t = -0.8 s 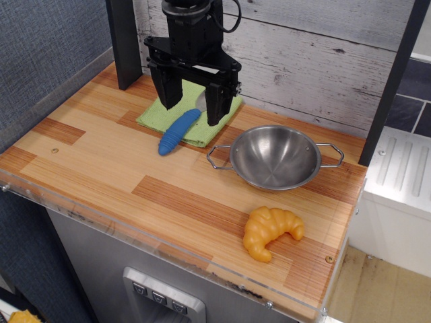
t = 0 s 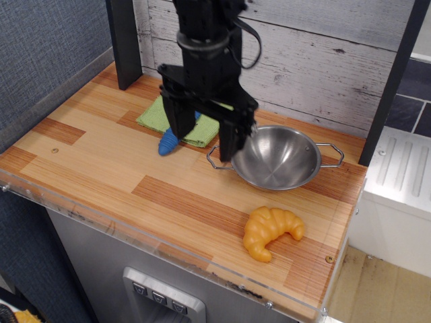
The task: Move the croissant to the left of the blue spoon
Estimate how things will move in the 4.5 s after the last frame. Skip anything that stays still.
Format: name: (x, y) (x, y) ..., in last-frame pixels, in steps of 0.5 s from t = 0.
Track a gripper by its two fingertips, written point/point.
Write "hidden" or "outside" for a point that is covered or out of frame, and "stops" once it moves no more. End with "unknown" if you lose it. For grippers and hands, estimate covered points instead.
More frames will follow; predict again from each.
orange toy croissant: (271, 230) (271, 230) (271, 230) (283, 228) (283, 196) (192, 133) (114, 97) (86, 108) (79, 114) (79, 116)
black robot gripper: (181, 138)/(226, 161) (208, 185)/(253, 212) (235, 233)/(280, 264) (251, 228)/(289, 253) (249, 196)/(285, 217) (162, 140)/(198, 153) (85, 111)/(119, 118) (58, 118)/(90, 126) (53, 123)/(84, 130) (46, 124)/(86, 132)

